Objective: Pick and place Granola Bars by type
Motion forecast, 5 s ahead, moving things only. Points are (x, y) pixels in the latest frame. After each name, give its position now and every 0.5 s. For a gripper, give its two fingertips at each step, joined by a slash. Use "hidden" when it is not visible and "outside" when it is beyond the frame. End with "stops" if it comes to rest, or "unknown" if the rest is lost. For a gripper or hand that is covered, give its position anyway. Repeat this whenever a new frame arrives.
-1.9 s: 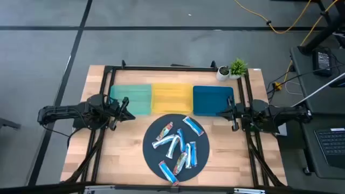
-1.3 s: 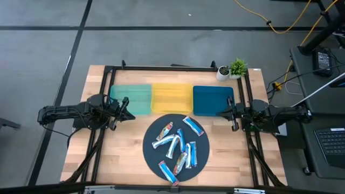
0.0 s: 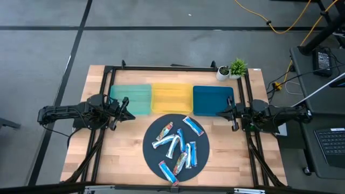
robot's left gripper: (135, 119)/(135, 119) (135, 119)/(135, 119) (135, 119)/(135, 119) (136, 119)/(135, 119) (137, 116)/(137, 116) (136, 95)/(136, 95) (134, 95)/(134, 95) (129, 96)/(129, 96) (144, 105)/(144, 105) (154, 117)/(154, 117) (155, 121)/(155, 121)
robot's right gripper: (216, 114)/(216, 113) (216, 114)/(216, 113) (216, 114)/(216, 113) (216, 114)/(216, 113) (216, 114)/(216, 113) (216, 114)/(216, 113) (218, 108)/(218, 107) (215, 102)/(216, 97) (204, 116)/(203, 110) (196, 121)/(196, 116) (192, 132)/(195, 124)

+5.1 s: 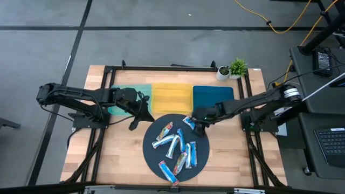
blue granola bar: (193, 126) (193, 126) (193, 126) (193, 126) (193, 126) (193, 124) (194, 115) (196, 106) (202, 100) (212, 98) (217, 95)
robot's left gripper: (154, 121)/(154, 121) (154, 121)/(154, 122) (153, 126)/(153, 126) (153, 127)/(152, 127) (154, 126)/(153, 127) (154, 126)/(153, 127) (154, 126)/(153, 127) (154, 126)/(153, 127) (154, 127)/(153, 127) (157, 120)/(157, 120) (163, 105)/(163, 105)
robot's right gripper: (191, 133)/(195, 125) (191, 135)/(197, 129) (189, 133)/(194, 127) (193, 132)/(198, 125) (193, 134)/(198, 127) (194, 132)/(198, 128) (191, 129)/(192, 127) (193, 113)/(194, 112) (207, 106)/(208, 105) (216, 103)/(216, 102) (220, 101)/(221, 100)

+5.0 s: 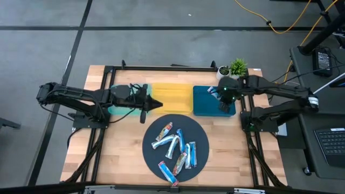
red and brown granola bar: (164, 131) (164, 131) (164, 131) (164, 131) (164, 131) (164, 131) (164, 131) (165, 131) (165, 131) (168, 130) (172, 127)
robot's left gripper: (163, 105)/(163, 105) (163, 102)/(163, 102) (163, 102)/(163, 102) (163, 103)/(163, 104) (162, 107)/(162, 107) (161, 116)/(161, 117) (161, 133)/(161, 134) (160, 133)/(161, 138) (161, 133)/(163, 138) (160, 134)/(162, 136) (166, 133)/(166, 134)
robot's right gripper: (220, 101)/(221, 100) (221, 101)/(222, 100) (218, 102)/(218, 101) (215, 102)/(216, 101) (214, 102)/(217, 98) (207, 93)/(209, 87) (203, 91)/(205, 85) (202, 93)/(203, 88) stops

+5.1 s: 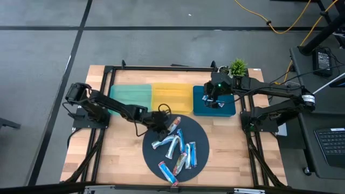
red and brown granola bar: (172, 127) (173, 102) (176, 89) (177, 87) (177, 86) (181, 85) (189, 84) (197, 84) (209, 92) (216, 96) (217, 100)
robot's left gripper: (169, 131)/(170, 132) (170, 107)/(170, 108) (173, 95)/(173, 96) (174, 92)/(174, 93) (173, 90)/(174, 91) (174, 93)/(175, 94) (167, 89)/(168, 93) stops
robot's right gripper: (202, 94)/(203, 89) (196, 100)/(195, 95) (186, 89)/(187, 83) (181, 85)/(182, 75) (182, 82)/(182, 76) (182, 80)/(182, 78) (189, 77)/(189, 74) (201, 78)/(201, 75) (219, 84)/(220, 82) (218, 88)/(219, 86) (216, 97)/(217, 95)

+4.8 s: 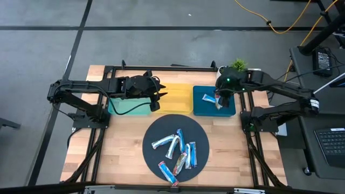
red and brown granola bar: (218, 99) (216, 102) (210, 104) (206, 106) stops
robot's left gripper: (166, 88)/(167, 93) (166, 88)/(167, 93) (166, 88)/(167, 93) (166, 88)/(167, 93) (166, 88)/(167, 93) (164, 89)/(165, 94) (163, 105)/(163, 109) (160, 126)/(160, 131) (162, 136)/(163, 139) (160, 138)/(163, 144) (159, 138)/(161, 146)
robot's right gripper: (216, 95)/(217, 93) (212, 99)/(213, 96) (205, 99)/(206, 97) (201, 102)/(201, 100) (200, 103)/(200, 101) (202, 103)/(203, 98) (204, 91)/(206, 85) (203, 87)/(204, 80) (200, 90)/(200, 81) stops

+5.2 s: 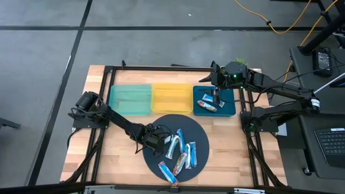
white and blue granola bar: (164, 142) (164, 141) (167, 136) (174, 106) (175, 86) (177, 78) (177, 83) (176, 92) (175, 99) (174, 100) (174, 102)
robot's left gripper: (159, 139)/(161, 145) (159, 145)/(160, 146) (164, 137)/(164, 138) (170, 104)/(170, 105) (172, 88)/(172, 88) (173, 80)/(173, 80) (175, 96)/(175, 96) (177, 97)/(177, 98) (173, 101)/(174, 102) stops

